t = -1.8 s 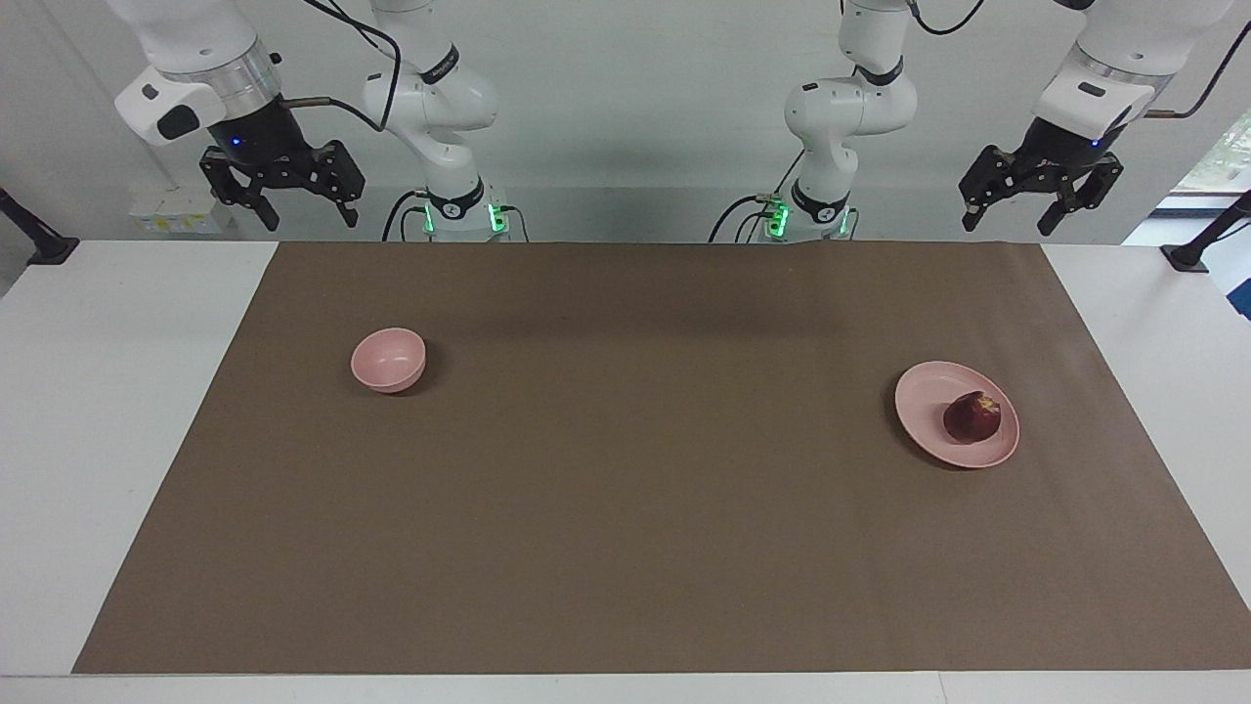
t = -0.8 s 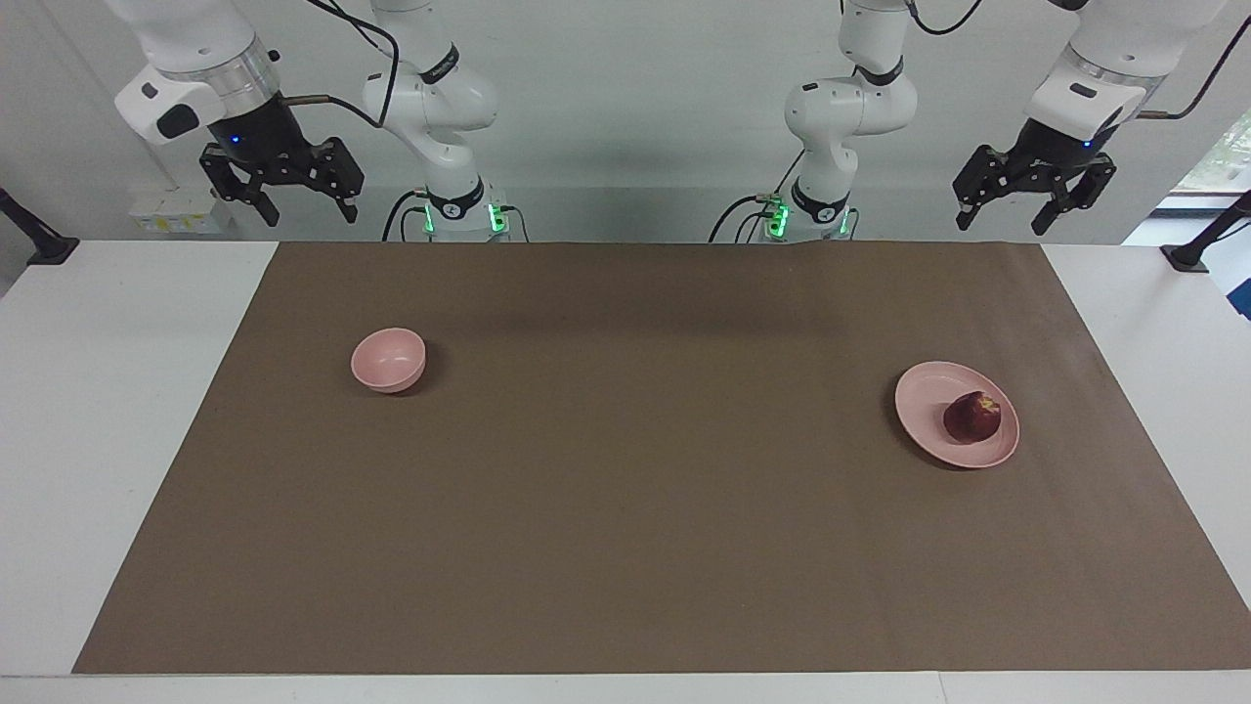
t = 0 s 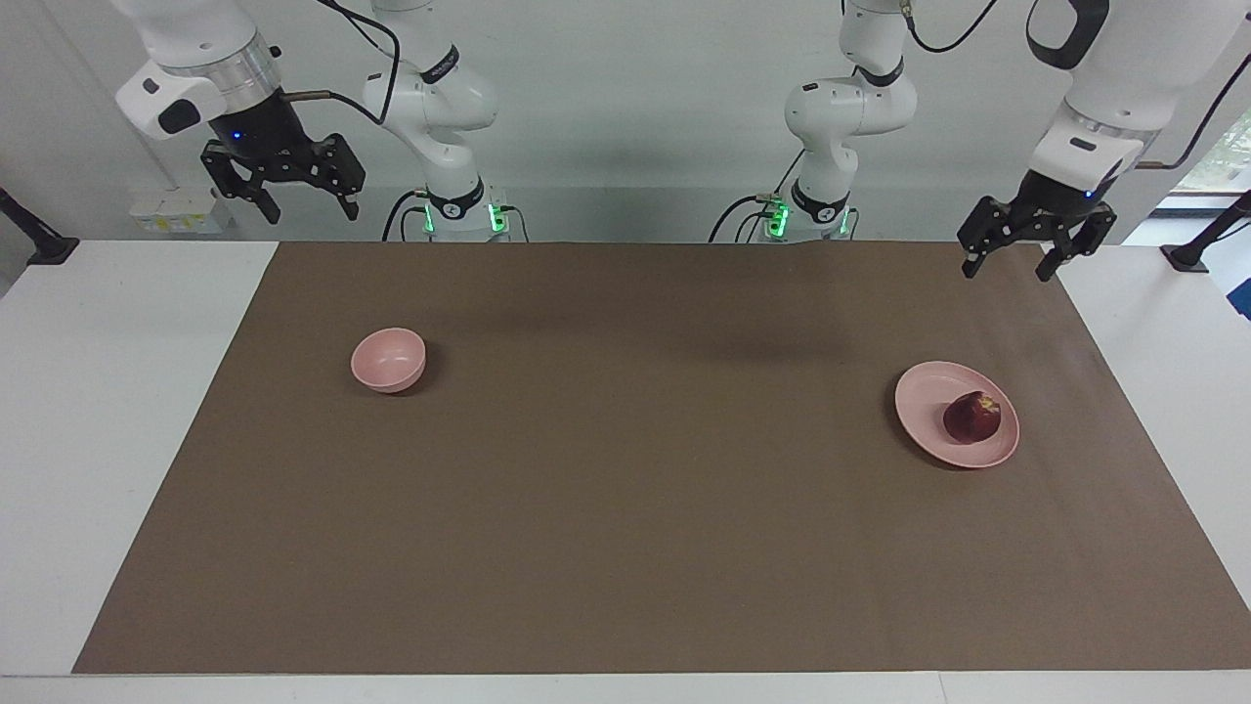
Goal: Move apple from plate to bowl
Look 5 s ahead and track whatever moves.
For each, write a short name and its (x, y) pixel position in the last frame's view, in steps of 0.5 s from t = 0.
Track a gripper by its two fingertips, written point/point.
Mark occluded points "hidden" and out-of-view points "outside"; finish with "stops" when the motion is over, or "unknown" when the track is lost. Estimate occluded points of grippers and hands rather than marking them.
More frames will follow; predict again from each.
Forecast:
dark red apple: (973, 417) (973, 417) (972, 418) (972, 418) (972, 418) (973, 417) (973, 417) (973, 417) (973, 412) (950, 357) (909, 311)
robot's left gripper: (978, 330)/(1043, 331) (967, 392)/(1025, 391) (968, 423)/(1021, 421) (970, 429)/(1022, 426) (954, 427)/(1004, 423) (950, 429)/(999, 425) (951, 430)/(993, 426) (954, 430)/(989, 427) (960, 428)/(998, 427) (940, 353)/(970, 359) (893, 309)/(908, 326)
robot's right gripper: (282, 218)/(355, 214) (281, 218)/(355, 215) (282, 217)/(356, 214) (283, 217)/(356, 213) (284, 216)/(357, 212) (286, 213)/(358, 210) (290, 209)/(362, 205) (302, 208)/(371, 203) (333, 213)/(397, 206) (371, 212)/(428, 207) (456, 211)/(497, 214)

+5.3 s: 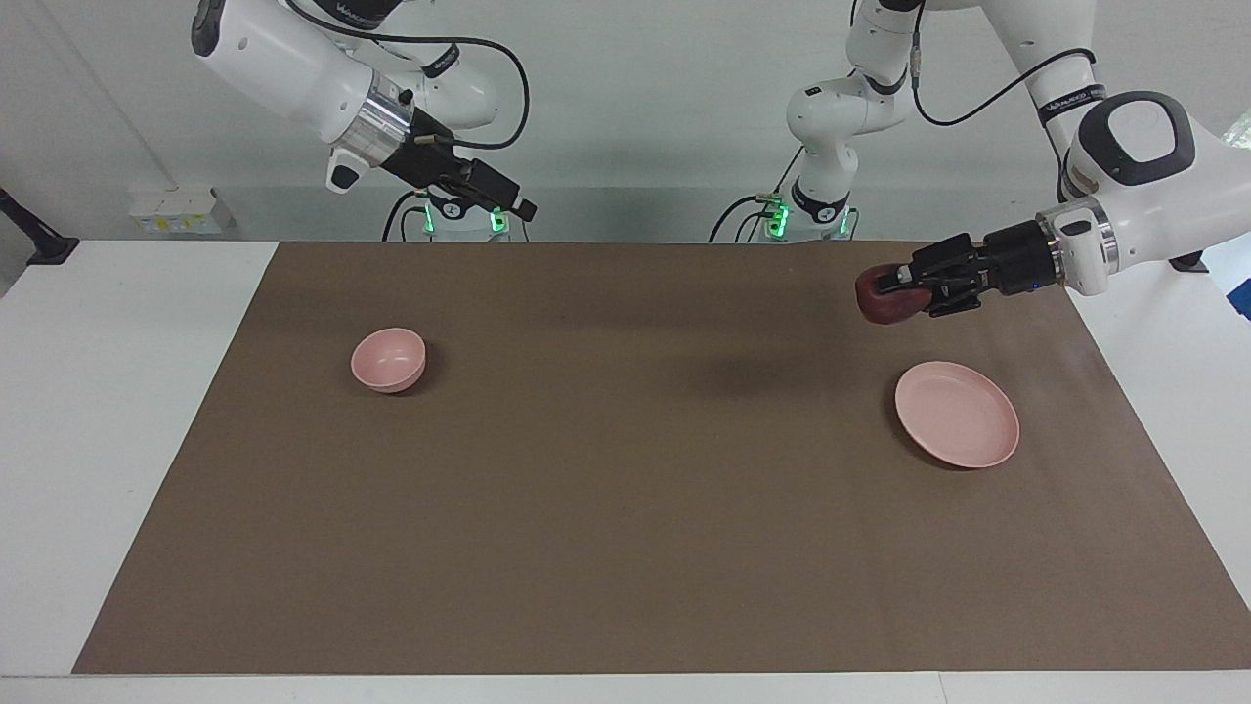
dark red apple: (889, 293) (824, 258) (732, 245) (715, 232) (709, 225) (699, 230) stops
robot's left gripper: (879, 286)/(887, 309) (814, 243)/(819, 272) (708, 231)/(722, 262) (702, 216)/(715, 249) (690, 217)/(703, 249) (684, 216)/(698, 248) (674, 212)/(689, 243) (674, 212)/(689, 243) (674, 213)/(689, 243) (674, 214)/(689, 244) (698, 203)/(720, 240)
robot's right gripper: (498, 205)/(533, 214) (543, 202)/(567, 226) (581, 193)/(606, 221) (609, 197)/(623, 241) (642, 202)/(655, 251) (656, 201)/(670, 249) (644, 205)/(652, 256) (660, 201)/(671, 251) (672, 208)/(682, 251) stops

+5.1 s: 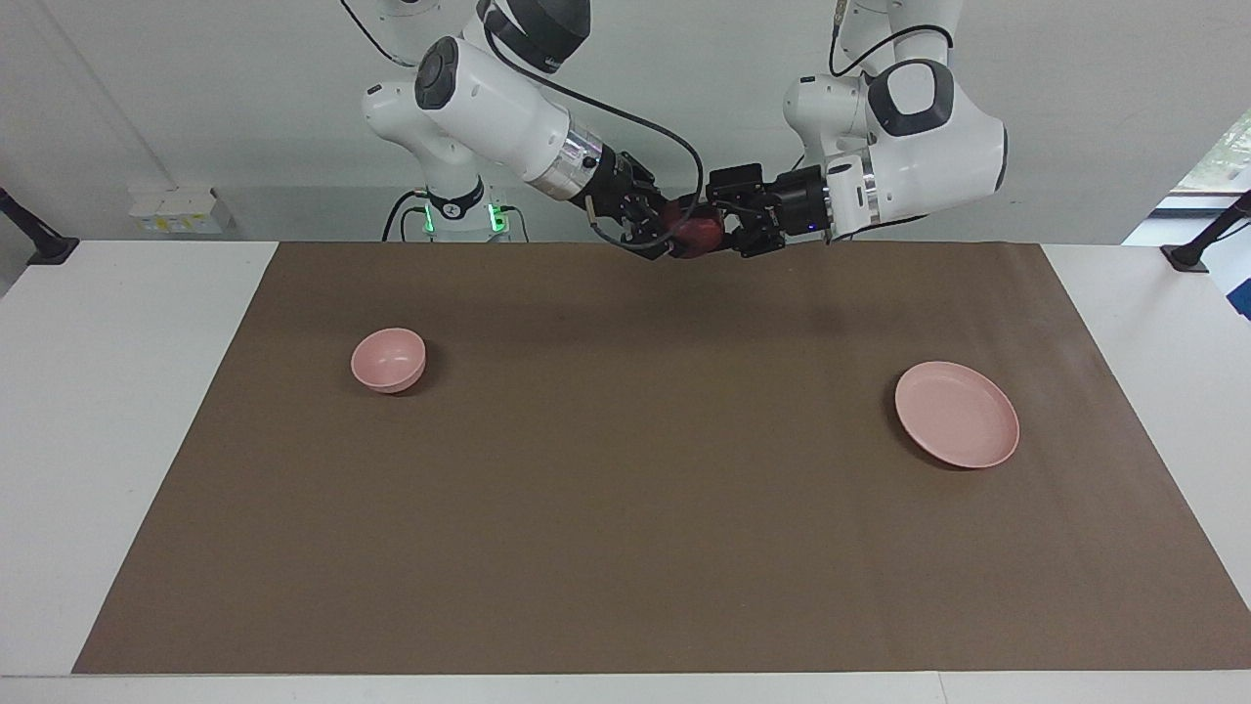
dark red apple: (692, 225) (649, 214) (587, 228) (480, 261) (410, 296) (383, 327) (385, 351) (388, 363) stops
robot's left gripper: (717, 205)/(741, 242) (809, 221)/(854, 242) (877, 246)/(938, 249) (917, 228)/(983, 231) (948, 233)/(1017, 236) (949, 232)/(1017, 234) (953, 228)/(1019, 229) stops
robot's right gripper: (663, 209)/(675, 242) (623, 212)/(651, 230) (564, 239)/(602, 242) (458, 274)/(503, 268) (362, 306)/(410, 301) (357, 341)/(400, 339) (368, 360)/(407, 358) (341, 352)/(399, 352) (315, 317)/(378, 319) (299, 265)/(366, 270) (286, 250)/(357, 255)

